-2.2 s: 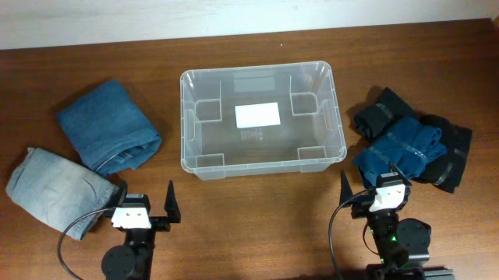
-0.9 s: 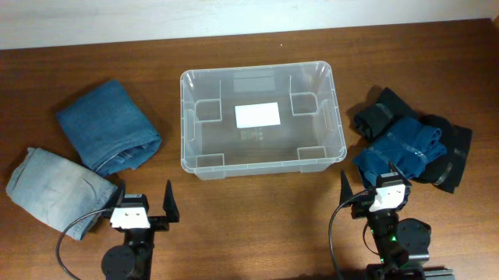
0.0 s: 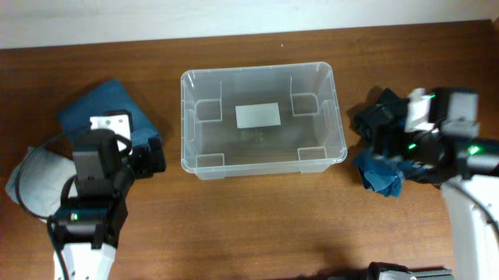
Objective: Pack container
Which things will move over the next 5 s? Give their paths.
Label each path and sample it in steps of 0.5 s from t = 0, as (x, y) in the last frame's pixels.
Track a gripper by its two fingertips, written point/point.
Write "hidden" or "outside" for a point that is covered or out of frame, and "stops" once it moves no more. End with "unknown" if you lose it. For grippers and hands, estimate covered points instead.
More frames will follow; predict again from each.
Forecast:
blue taped cloth bundle: (394, 159) (401, 146) (409, 134) (379, 127) (294, 129) (225, 130) stops
small black cloth bundle: (384, 117) (384, 117) (384, 117) (384, 117) (384, 117) (384, 117) (384, 117) (382, 117) (377, 107) (369, 71) (333, 105)
robot's left gripper: (111, 144)/(156, 139) (111, 140)/(156, 135) (111, 140)/(156, 135) (111, 140)/(156, 135) (111, 140)/(156, 135) (111, 140)/(156, 135) (111, 140)/(156, 135) (111, 140)/(156, 135) (107, 141)/(153, 135) (71, 158)/(117, 143) (71, 159)/(118, 144)
robot's right gripper: (379, 138)/(422, 145) (401, 157)/(428, 178) (392, 161)/(398, 168) (399, 94)/(403, 95) (244, 121)/(247, 120) (228, 131)/(257, 122) (401, 73)/(438, 88) (376, 113)/(400, 129) (381, 118)/(381, 118) (342, 87)/(342, 87) (290, 129)/(314, 124)

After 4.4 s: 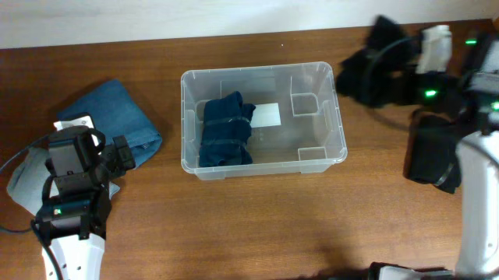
small black cloth bundle: (377, 64) (340, 98) (303, 133) stops
large black cloth bundle: (440, 153) (440, 153) (440, 153) (435, 150) (430, 147) (344, 105) (282, 110) (278, 124) stops
folded light blue jeans: (62, 192) (62, 192) (62, 192) (62, 192) (62, 192) (62, 192) (62, 192) (62, 192) (62, 192) (62, 189) (82, 186)
robot's left gripper: (71, 158)/(117, 143) (71, 159)/(118, 144) (71, 159)/(118, 144) (71, 159)/(118, 144) (71, 159)/(118, 144) (71, 159)/(118, 144) (72, 160)/(118, 145) (70, 162)/(116, 146) (18, 226)/(42, 188) (55, 227)/(65, 199) (80, 200)/(81, 197)
robot's right gripper: (375, 75)/(375, 75) (301, 125)/(307, 124) (360, 65)/(404, 65) (457, 141)/(484, 166) (435, 147)/(437, 149) (357, 71)/(359, 71) (274, 115)/(278, 116) (315, 63)/(358, 59) (360, 90)/(401, 94) stops

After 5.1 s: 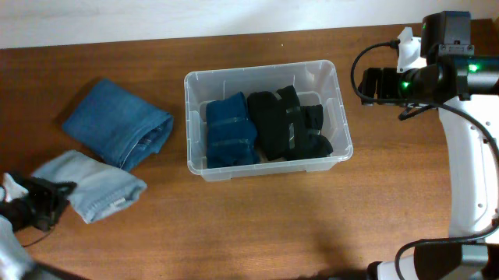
folded light blue jeans: (90, 186) (227, 103) (280, 88) (293, 108) (299, 118) stops
folded dark blue jeans: (118, 125) (118, 125) (118, 125) (118, 125) (119, 126) (114, 95) (170, 93) (237, 119) stops
robot's left gripper: (75, 191)/(76, 187) (195, 81)/(200, 80) (298, 117)/(303, 116) (138, 87)/(173, 68) (92, 161)/(109, 130) (106, 126)/(107, 124) (208, 102)/(212, 102) (206, 130)/(225, 127) (199, 69)/(199, 69) (219, 108)/(225, 108) (165, 78)/(209, 81)
robot's right gripper: (360, 91)/(401, 94) (371, 90)/(413, 96) (377, 91)/(419, 97) (377, 92)/(419, 98) (377, 92)/(419, 98) (376, 93)/(419, 99) (376, 93)/(419, 99) (376, 93)/(419, 99) (370, 96)/(379, 96) (299, 150)/(305, 148) (293, 114)/(329, 101)

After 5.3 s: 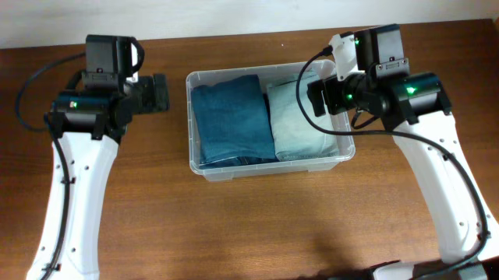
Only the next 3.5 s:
robot's left gripper: (112, 91)/(160, 88) (88, 173)/(141, 164) (103, 228)/(152, 220) (103, 229)/(152, 220) (103, 229)/(152, 220) (103, 229)/(152, 220) (111, 181)/(156, 175) (118, 184)/(162, 179)
robot's right gripper: (310, 94)/(350, 81) (356, 161)/(404, 154) (363, 209)/(409, 203) (351, 167)/(394, 164) (343, 167)/(383, 163) stops

